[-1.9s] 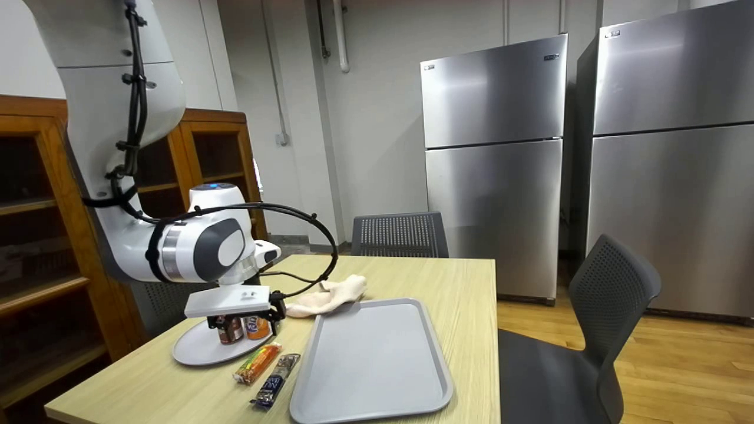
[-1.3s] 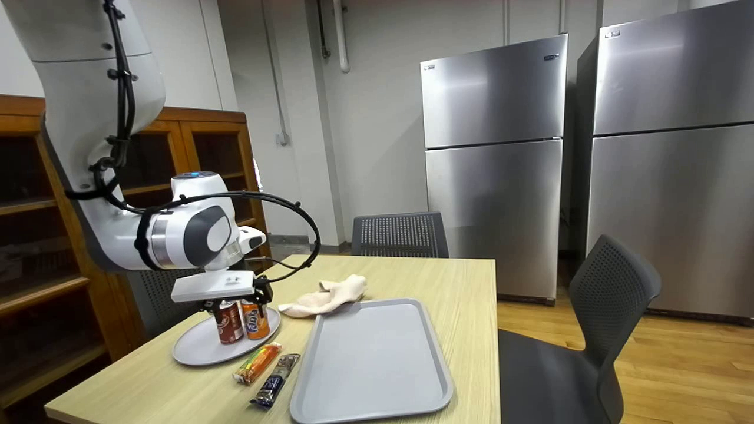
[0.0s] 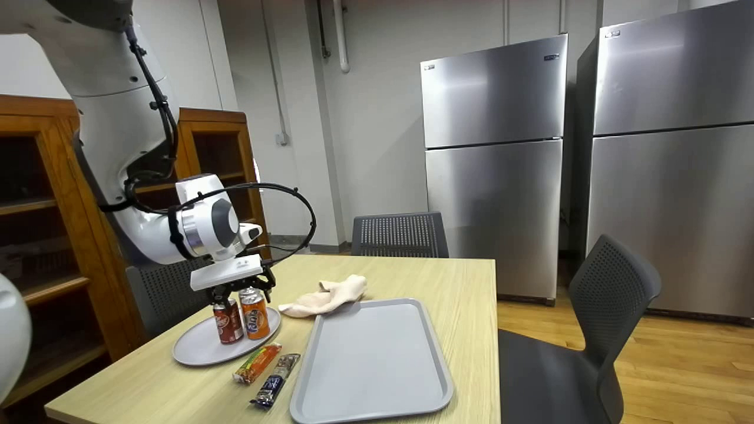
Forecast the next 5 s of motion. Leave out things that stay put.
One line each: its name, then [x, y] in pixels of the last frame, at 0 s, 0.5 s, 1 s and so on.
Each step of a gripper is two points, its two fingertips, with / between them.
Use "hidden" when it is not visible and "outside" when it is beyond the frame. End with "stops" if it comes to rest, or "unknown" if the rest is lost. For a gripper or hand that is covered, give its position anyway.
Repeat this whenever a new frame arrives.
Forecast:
orange Fanta can: [256, 317] [256, 317] [256, 317] [256, 315] [260, 312] [262, 310] [270, 305] [282, 301] [300, 299] [319, 303] [339, 307]
gripper: [268, 299]/[233, 312] [271, 301]/[237, 316] [274, 299]/[243, 315] [274, 299]/[246, 313] [271, 299]/[250, 310] [273, 298]/[251, 309] [278, 292]/[256, 302] [292, 288]/[270, 297] [310, 286]/[287, 295] [328, 292]/[305, 300] [349, 297]/[326, 303]

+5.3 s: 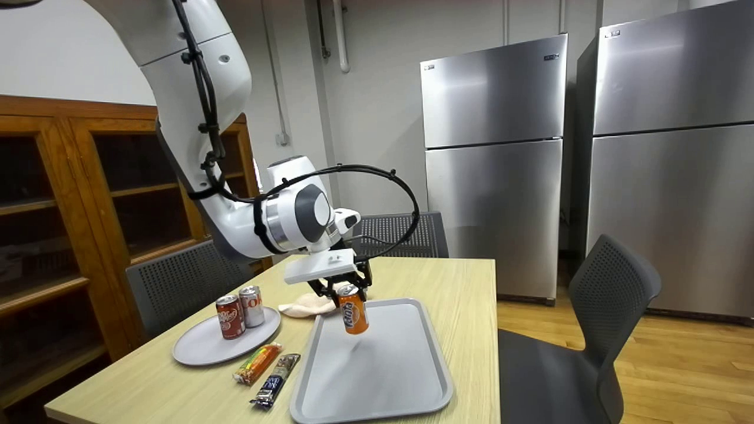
orange Fanta can: [352, 310] [370, 317] [386, 327] [394, 334] stops
gripper: [364, 298]/[340, 305] [382, 305]/[357, 310] [400, 316]/[375, 320] [406, 324]/[380, 328] [414, 307]/[379, 313] [407, 284]/[373, 291] [379, 273]/[347, 281] [346, 270]/[315, 278] [315, 269]/[284, 278] [288, 263]/[257, 272] [272, 259]/[241, 269]

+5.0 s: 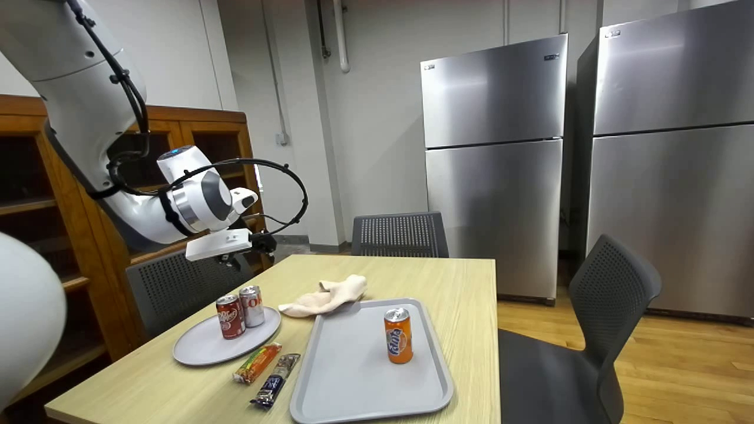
gripper: [272, 259]/[241, 269] [263, 261]/[232, 271] [258, 267]/[229, 275] [264, 273]/[236, 281] [269, 281]/[241, 288] [270, 287]/[242, 294] [270, 289]/[242, 296] [268, 292]/[240, 298] [268, 295]/[240, 299] stops

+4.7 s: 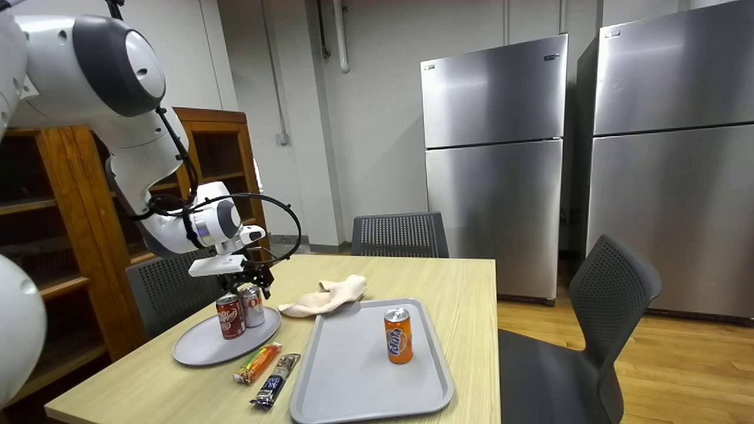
silver Diet Coke can: [251, 307] [252, 307] [253, 302] [259, 288] [273, 279] [289, 277] [306, 280] [323, 284] [338, 287] [353, 291] [365, 294]
gripper: [268, 296]/[240, 300] [264, 299]/[245, 302] [264, 296]/[245, 299] [269, 281]/[251, 283] [283, 273]/[265, 274] [301, 272]/[282, 271] [318, 274]/[299, 273] [335, 279]/[317, 277] [351, 283]/[333, 280] [366, 287]/[348, 284] [377, 290]/[360, 286]

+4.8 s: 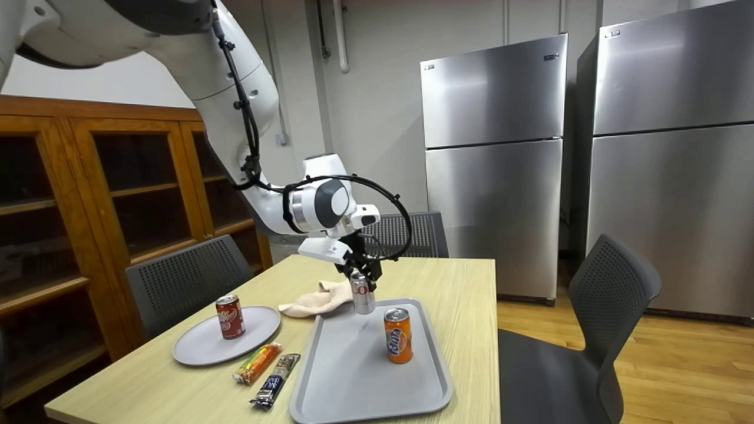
gripper: [373, 289]/[356, 286] [381, 290]/[364, 287] [384, 292]/[367, 289] [385, 293]/[366, 290] [387, 277]/[363, 274] [374, 258]/[350, 256] [344, 255]/[319, 254] [309, 254]/[282, 254] [277, 257]/[247, 258] [253, 263]/[221, 267] [238, 273]/[204, 280]

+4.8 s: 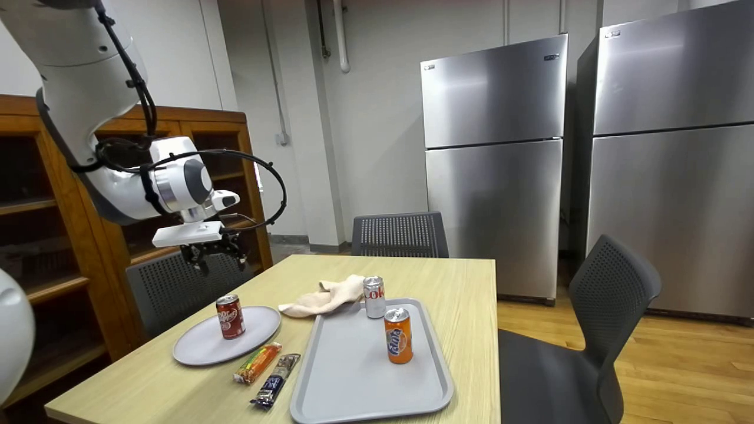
dark red Dr Pepper can: [230, 317] [230, 317] [230, 317] [230, 317] [230, 317] [230, 317] [228, 317] [229, 313] [239, 307] [255, 299] [271, 292]
gripper: [243, 268]/[209, 274] [235, 282]/[201, 290] [235, 294]/[200, 301] [237, 298]/[203, 305] [241, 302]/[207, 309] [243, 303]/[211, 309] [242, 305]/[216, 310] [241, 305]/[219, 310] [248, 291]/[227, 295] [264, 282]/[243, 285] [283, 282]/[261, 284]

